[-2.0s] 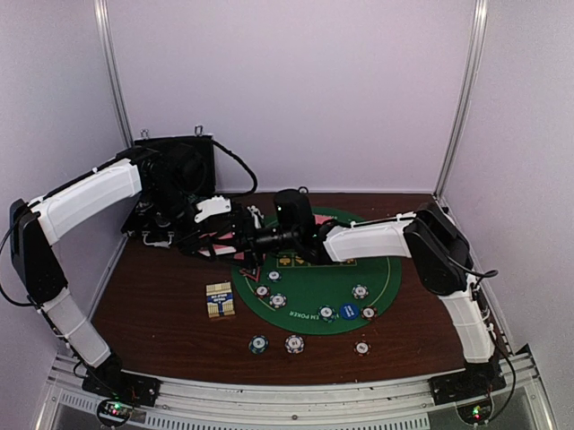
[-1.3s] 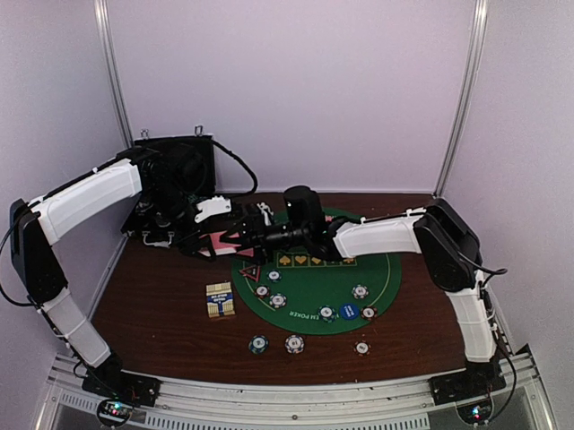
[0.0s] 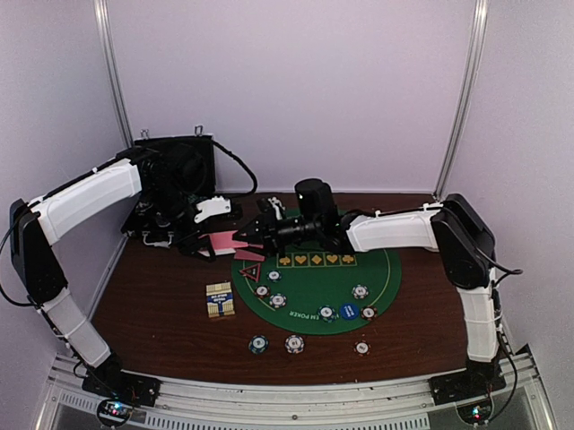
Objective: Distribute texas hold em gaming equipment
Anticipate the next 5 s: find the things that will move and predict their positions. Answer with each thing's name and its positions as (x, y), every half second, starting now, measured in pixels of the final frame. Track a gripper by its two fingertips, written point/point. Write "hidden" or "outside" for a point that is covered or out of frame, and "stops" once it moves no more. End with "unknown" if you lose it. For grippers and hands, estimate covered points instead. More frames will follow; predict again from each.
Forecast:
red-backed playing card: (229, 240) (232, 241) (262, 242) (309, 261) (329, 286) (330, 292) stops
right gripper: (233, 236)/(236, 239) (239, 239)/(241, 242) (271, 237)/(273, 240) (316, 253)/(318, 256) (334, 273)/(339, 277) (335, 270)/(349, 277) (298, 234)/(321, 249) (239, 229)/(256, 252) (224, 231)/(239, 254) (212, 234)/(225, 256) (212, 237)/(220, 257)

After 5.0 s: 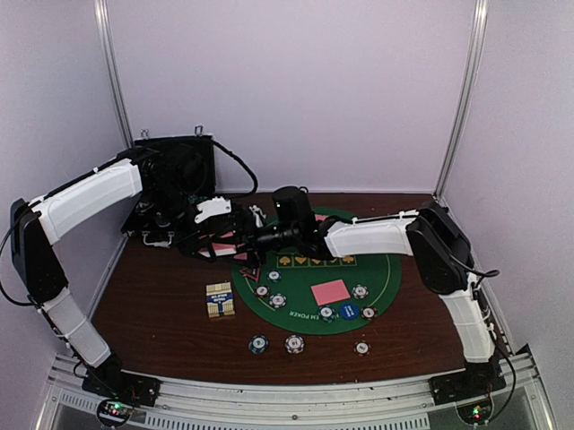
red-backed playing card: (219, 242) (227, 241) (238, 239) (247, 237) (268, 227) (264, 232) (260, 242) (254, 250) stops
right gripper: (212, 237)/(220, 257) (221, 237)/(235, 250) (236, 234)/(239, 238) (245, 232)/(246, 236) (268, 221)/(269, 223) (262, 225)/(264, 228) (257, 234)/(261, 238) (254, 238)/(270, 246) (261, 228)/(281, 240) (243, 227)/(259, 246) (226, 228)/(238, 248)

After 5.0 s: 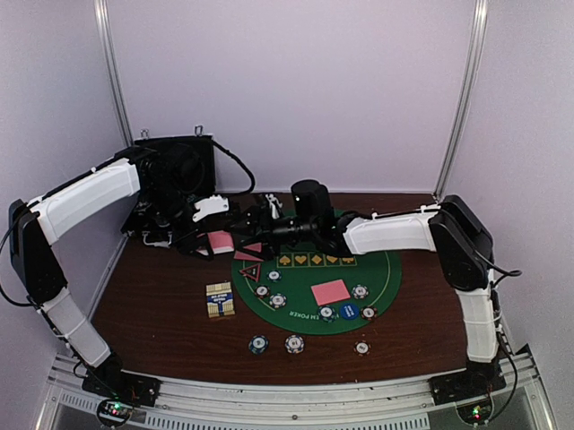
red-backed playing card: (216, 239) (217, 239) (219, 238) (224, 238) (229, 236) (244, 228) (291, 206) (310, 206) (315, 214) (313, 216) (309, 219)
right gripper: (225, 228)/(237, 248) (214, 234)/(226, 254) (216, 235)/(225, 251) (225, 233)/(231, 242) (236, 230)/(239, 233) (256, 221)/(257, 224) (302, 198)/(304, 200) (319, 197)/(322, 199) (324, 203)/(328, 207) (325, 204)/(337, 211) (325, 202)/(338, 212)

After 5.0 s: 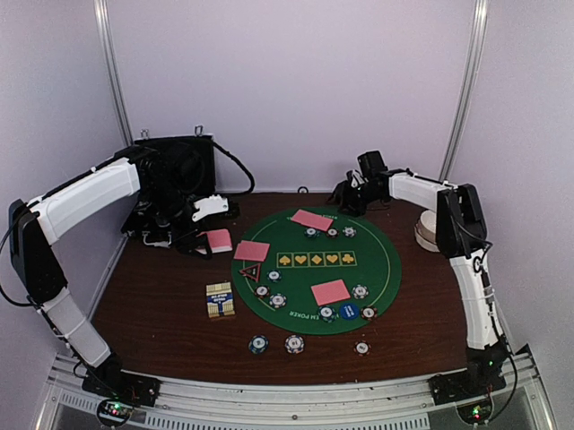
right gripper: (327, 202)/(340, 211) (289, 207)/(303, 220) (241, 225)/(253, 243) (228, 227)/(240, 247) (222, 227)/(235, 247) (219, 230)/(232, 248) (219, 232)/(231, 248) (229, 229)/(235, 238) (234, 228)/(237, 232) stops

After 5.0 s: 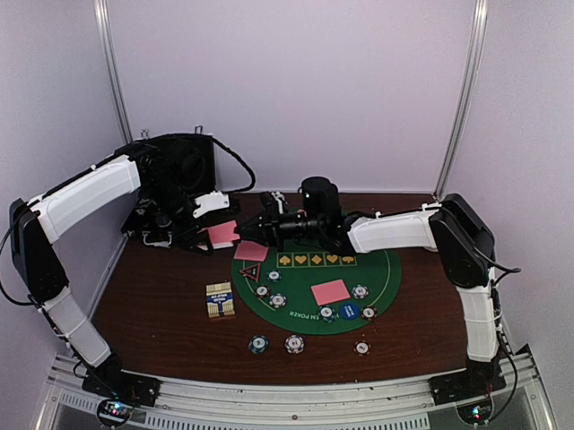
red-backed playing card: (223, 232) (270, 227) (317, 262) (331, 287) (334, 296) stops
right gripper: (234, 229)/(236, 232) (285, 221)/(287, 224) (329, 255)/(331, 257) (343, 273)/(347, 277) (342, 258)/(355, 264) (328, 261)/(341, 265) (325, 276)/(337, 278) (319, 281)/(332, 284) (279, 243)/(306, 252) (239, 233)/(259, 252) (221, 226)/(238, 249)

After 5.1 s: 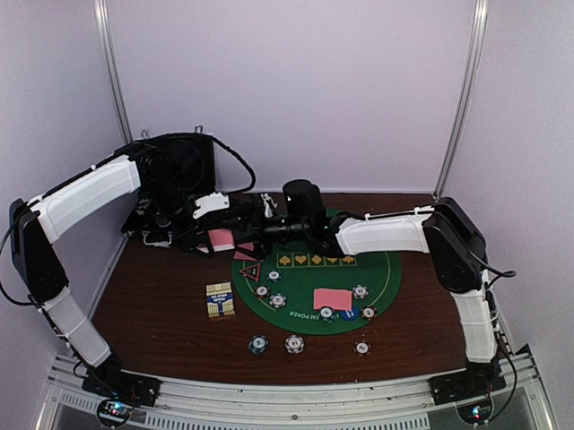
red-backed card deck: (216, 239) (216, 240) (216, 241) (215, 241) (215, 241) (215, 241) (214, 241) (214, 241) (212, 240) (210, 239) (204, 238)
red-backed playing card: (217, 236) (217, 238) (220, 238) (225, 238) (225, 238) (225, 236) (225, 235) (247, 235) (275, 233) (300, 232) (300, 240)
left gripper: (208, 236)/(212, 255) (208, 237)/(212, 256) (208, 237)/(211, 256) (207, 237)/(211, 256) (207, 237)/(211, 256) (207, 237)/(210, 256) (206, 237)/(210, 256) (206, 237)/(209, 256) (204, 237)/(208, 256) (202, 235)/(206, 255) (195, 234)/(198, 254)
right gripper: (219, 225)/(235, 247) (212, 230)/(225, 252) (220, 232)/(232, 250) (232, 232)/(239, 241) (236, 228)/(242, 237) (233, 225)/(243, 237) (230, 230)/(235, 235) (253, 232)/(255, 235) (277, 228)/(279, 231) (298, 225)/(300, 228) (297, 233)/(300, 236)

